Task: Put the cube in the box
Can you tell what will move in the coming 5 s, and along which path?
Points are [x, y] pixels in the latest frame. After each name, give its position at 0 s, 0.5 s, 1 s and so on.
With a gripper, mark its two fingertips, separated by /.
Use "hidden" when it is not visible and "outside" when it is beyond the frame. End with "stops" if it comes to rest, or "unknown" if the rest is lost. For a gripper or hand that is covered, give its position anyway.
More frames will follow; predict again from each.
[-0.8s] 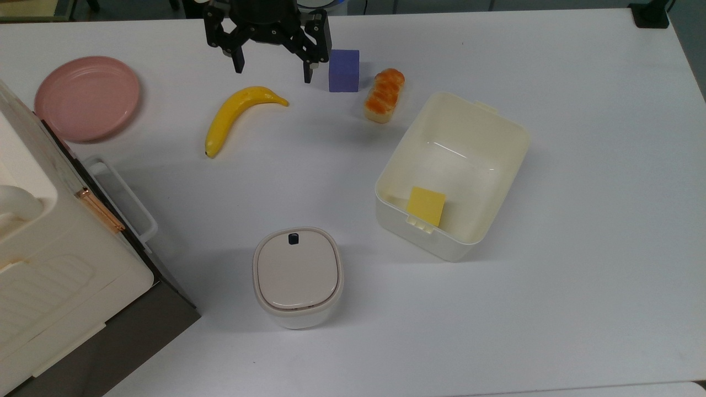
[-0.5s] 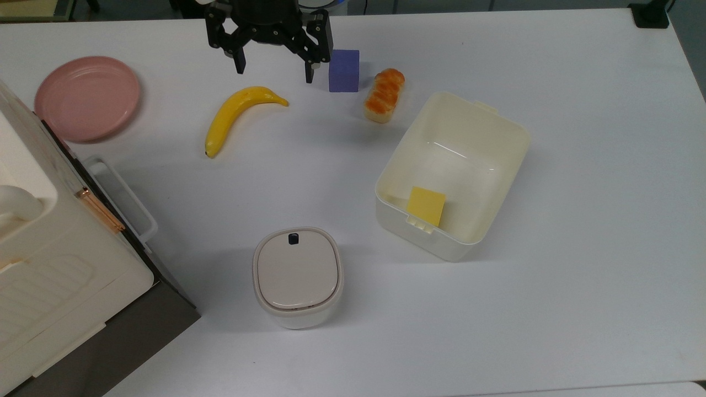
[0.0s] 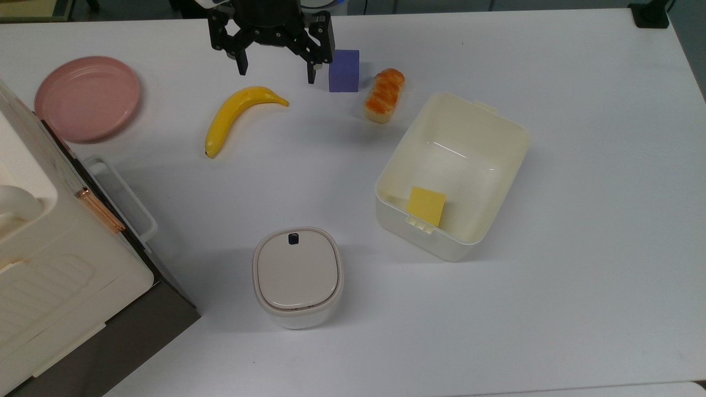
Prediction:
gripper: [246, 70]/[309, 78] [247, 72]/[310, 78] [269, 80]/[328, 82] [284, 62]/[340, 61] [286, 58]/[342, 56] [292, 58]/[343, 53] [314, 63]/[361, 55] [322, 66]/[366, 57] [324, 76]/[365, 67] [329, 79]/[352, 72] [324, 64]/[351, 57]

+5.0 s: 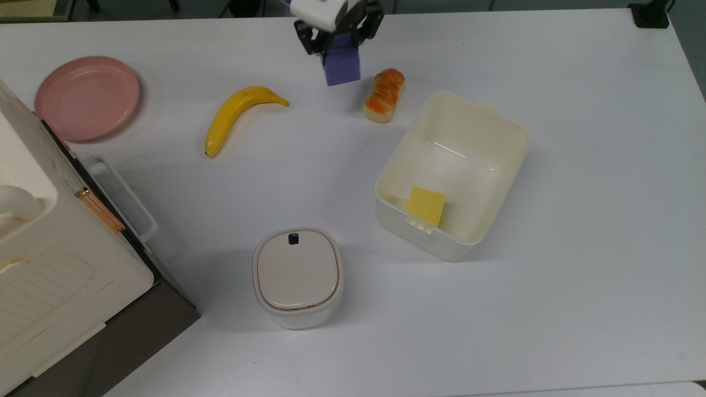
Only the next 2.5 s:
purple cube: [341, 60] [398, 104] [445, 148] [452, 173] [435, 175] [435, 175]
gripper: [325, 63]/[352, 56] [372, 90]/[405, 84] [442, 153]/[474, 148] [441, 162]/[496, 156] [321, 93]/[382, 99] [251, 68]/[313, 77]

